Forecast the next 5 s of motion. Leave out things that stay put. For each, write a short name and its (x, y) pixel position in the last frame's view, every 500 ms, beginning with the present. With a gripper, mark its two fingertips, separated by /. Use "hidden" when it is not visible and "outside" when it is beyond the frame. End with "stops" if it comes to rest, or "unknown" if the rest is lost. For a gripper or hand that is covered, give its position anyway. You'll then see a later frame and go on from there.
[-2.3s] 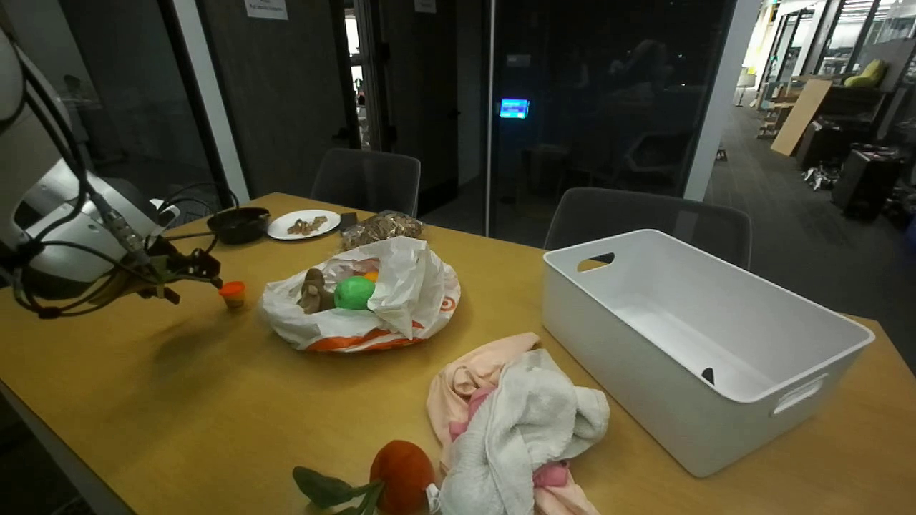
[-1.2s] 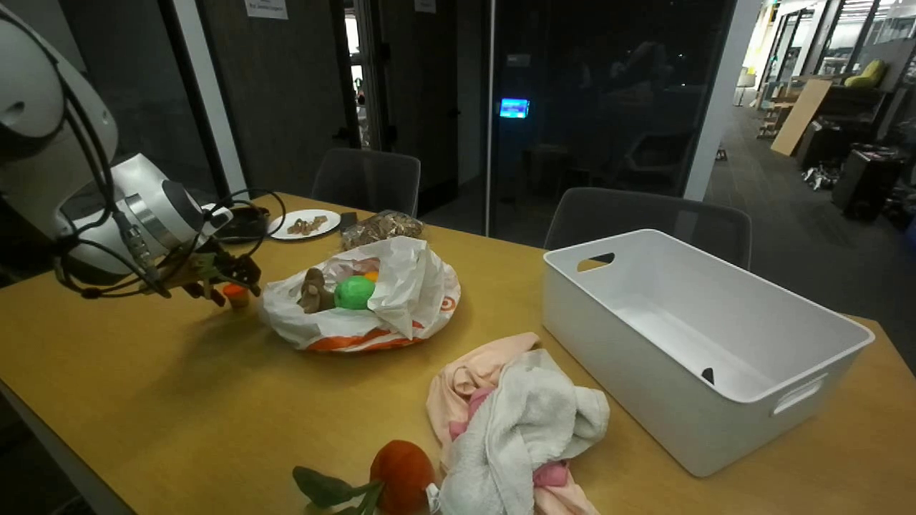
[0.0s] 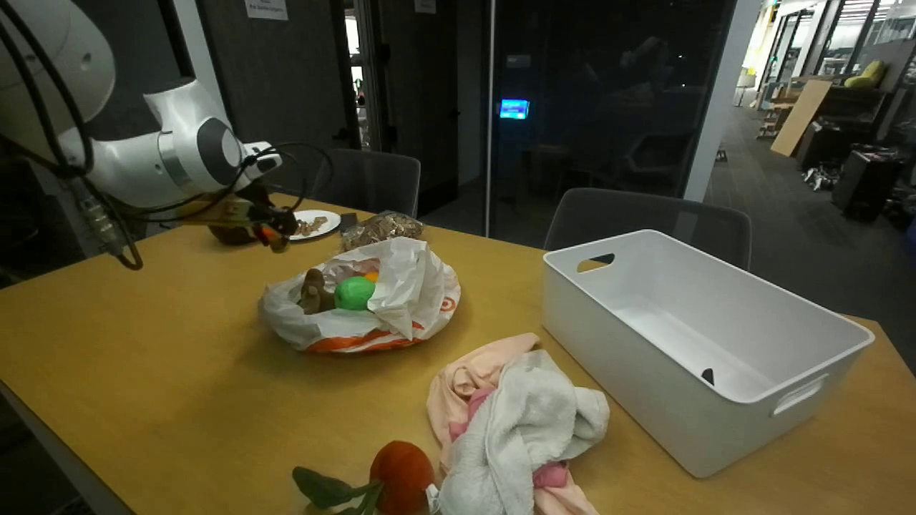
small tub with orange lid: (273, 237) (326, 270) (335, 286) hidden hidden hidden hidden hidden hidden hidden hidden
gripper: (286, 244)/(268, 244) (344, 273)/(326, 274) (351, 289)/(324, 289) (369, 248)/(334, 246) (409, 248)/(374, 248) (406, 253)/(371, 253) (444, 310)/(403, 308) (446, 424)/(394, 410) (426, 495)/(370, 473) (413, 502)/(372, 482) (403, 484)/(389, 477)

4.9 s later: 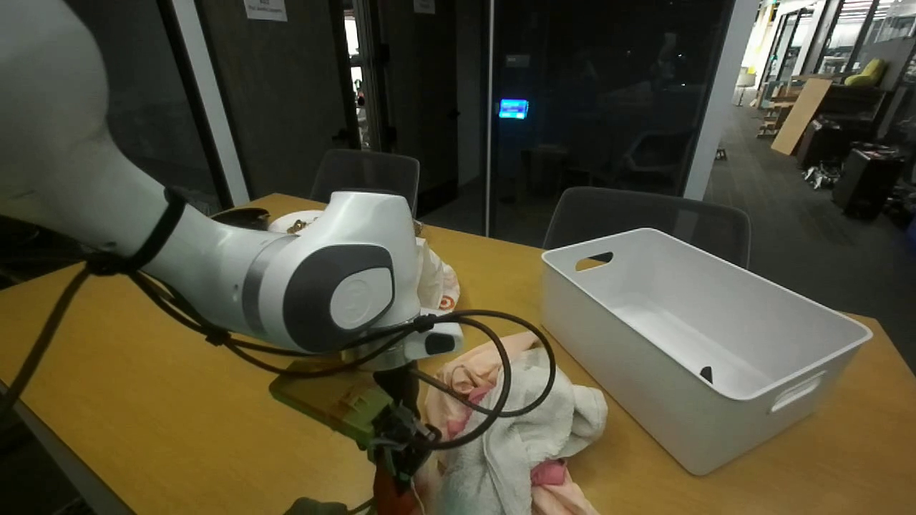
orange plush toy with green leaves: (375, 494) (341, 396) (302, 309) (264, 265) (268, 258) (298, 273) (328, 287) (343, 294) stops
green ball: hidden hidden (359, 298) (359, 298) (360, 299) (364, 304) (369, 309) stops
gripper: (403, 493)/(387, 485) (396, 370)/(386, 365) (319, 279)/(310, 275) (266, 232)/(257, 228) (272, 246)/(263, 243) (309, 260)/(301, 258) (363, 281)/(356, 280) (378, 296)/(352, 291) (369, 276)/(330, 264) (333, 282)/(291, 261) (288, 308)/(229, 294)

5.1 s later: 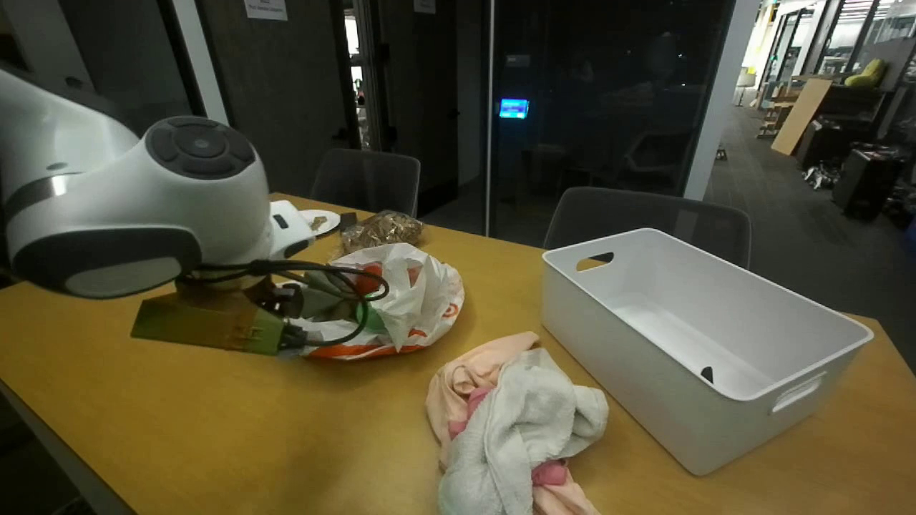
gripper: (279, 321)/(217, 311) (272, 320)/(209, 312) (206, 291)/(137, 293) (214, 276)/(156, 296) (232, 275)/(187, 303) (287, 290)/(250, 319) (302, 302)/(279, 320) (279, 290)/(276, 291) (278, 250)/(275, 253) (297, 233)/(286, 241) (336, 202)/(309, 234)

